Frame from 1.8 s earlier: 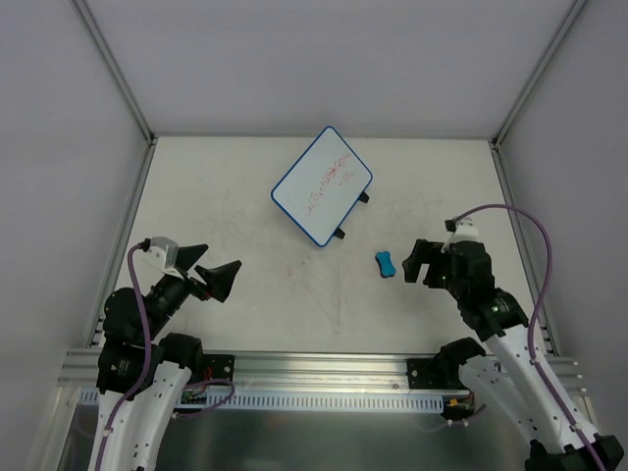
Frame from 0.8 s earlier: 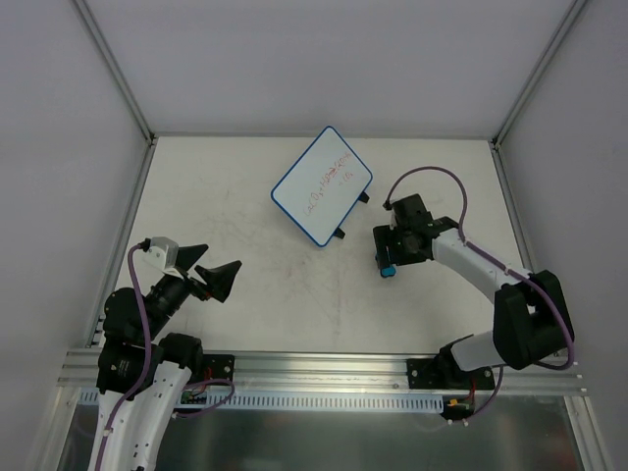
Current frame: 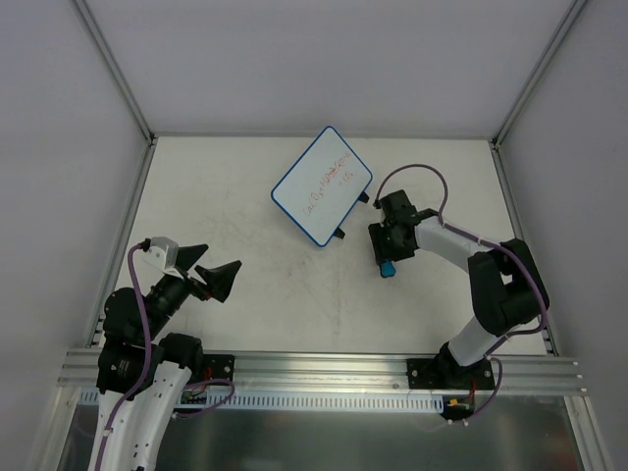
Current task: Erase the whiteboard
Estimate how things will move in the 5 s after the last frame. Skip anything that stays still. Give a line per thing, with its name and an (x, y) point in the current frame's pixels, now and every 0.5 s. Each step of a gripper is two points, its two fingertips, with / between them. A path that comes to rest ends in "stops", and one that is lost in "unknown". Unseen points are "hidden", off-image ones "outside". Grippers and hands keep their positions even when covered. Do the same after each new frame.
blue bone-shaped eraser: (386, 264) (387, 261) (384, 242) (377, 221) (369, 208) (362, 202) (357, 201) (350, 201) (334, 190) (330, 163) (335, 147)
left gripper: (208, 245)/(241, 262) (209, 245)/(243, 260) (213, 227)/(253, 241) (220, 204)/(264, 216) (229, 187)/(272, 198) (239, 175)/(281, 188) (257, 179)/(285, 187) (274, 187)/(286, 189) (280, 188)/(289, 191) (285, 191)/(290, 194) (286, 193)/(289, 195)
right gripper: (378, 265)/(396, 261) (380, 260)/(395, 258) (379, 244)/(392, 242) (374, 225)/(386, 225) (367, 212)/(378, 214) (359, 206)/(371, 208) (354, 204)/(365, 206) (345, 203)/(357, 205) (330, 191)/(341, 194) (325, 163)/(336, 167) (330, 146)/(341, 150)

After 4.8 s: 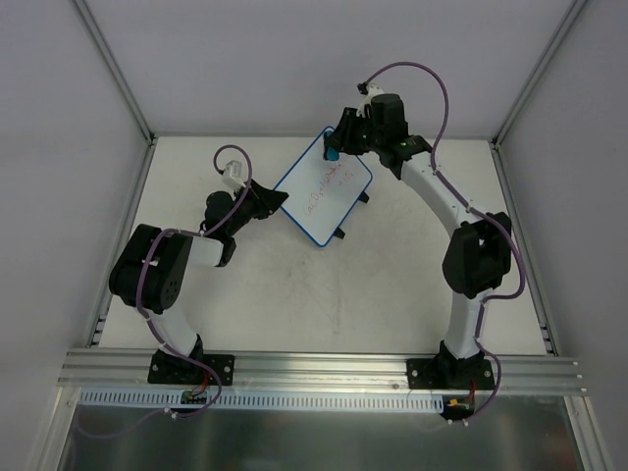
blue bone-shaped eraser: (332, 145) (338, 149) (336, 145) (337, 149) (348, 158) (361, 168) (349, 160) (344, 154) (350, 159) (349, 162) (351, 170)
right gripper: (327, 145)/(339, 149) (333, 147)/(344, 151) (331, 142)/(342, 147) (332, 146)/(342, 151) (344, 154)/(354, 160) (356, 163)/(367, 171) (345, 155)/(355, 162) (340, 149)/(349, 156) (345, 154)/(355, 161) (344, 157)/(355, 164) (347, 165)/(357, 172)

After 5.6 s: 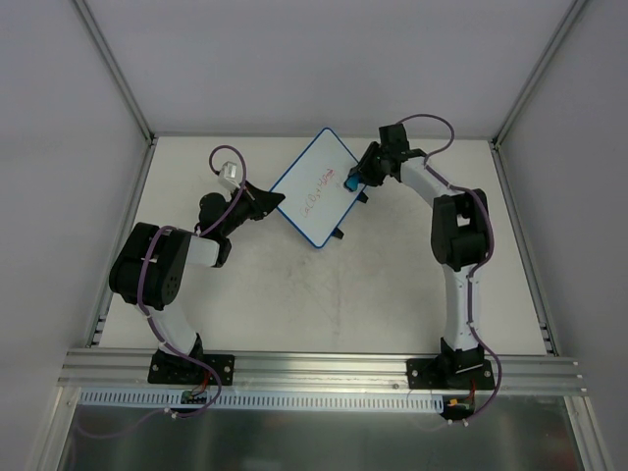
blue bone-shaped eraser: (354, 180) (352, 182) (324, 170) (329, 173) (347, 181) (350, 182) (318, 175) (321, 176) (336, 182) (331, 184) (315, 186)
right gripper: (349, 175)/(360, 182) (347, 177)/(358, 184) (319, 167)/(331, 171) (323, 170)/(335, 174) (342, 177)/(353, 183) (345, 179)/(356, 184) (312, 174)/(325, 176) (315, 175)/(328, 178) (331, 179)/(343, 184) (325, 182)/(337, 186) (309, 186)/(321, 188)

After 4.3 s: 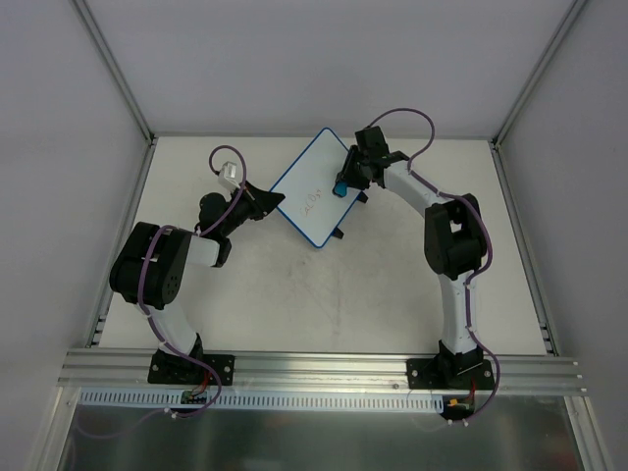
blue bone-shaped eraser: (341, 184) (319, 184) (316, 190) (318, 197) (329, 202) (316, 207) (298, 211) (312, 214) (333, 216) (336, 206) (380, 213)
right gripper: (337, 181)/(348, 186) (313, 184)/(325, 186) (310, 190)/(323, 192) (313, 196)/(325, 199) (325, 201)/(336, 204) (310, 209)/(323, 211) (293, 214)/(305, 215) (307, 215)/(319, 218) (327, 216)/(340, 220) (331, 207)/(344, 211) (374, 213)/(387, 216)

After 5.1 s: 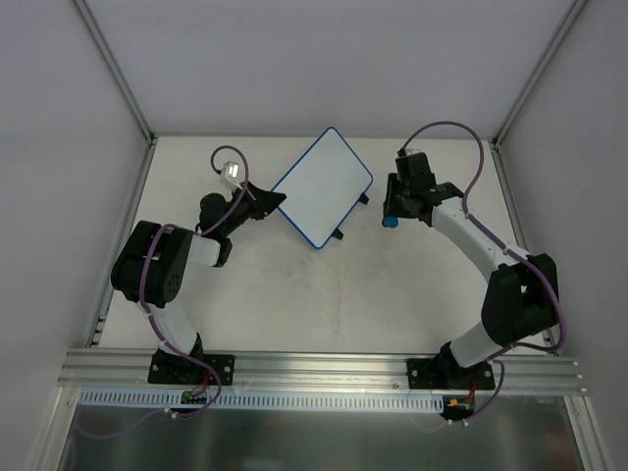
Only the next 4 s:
blue bone-shaped eraser: (391, 215) (394, 229) (397, 237) (398, 243) stops
left gripper: (285, 194)/(286, 196) (284, 195)/(286, 197) (283, 196)/(286, 198) (281, 196)/(286, 199) (259, 185)/(291, 200) (246, 187)/(286, 203) (233, 199)/(270, 211) (221, 237)/(258, 243) (227, 251)/(255, 254)
right gripper: (385, 214)/(398, 217) (386, 228)/(406, 229) (386, 236)/(414, 236) (387, 242)/(420, 242) (387, 240)/(421, 241) (391, 233)/(415, 234) (402, 244)/(423, 247) (410, 269)/(430, 272) (412, 275)/(432, 279)

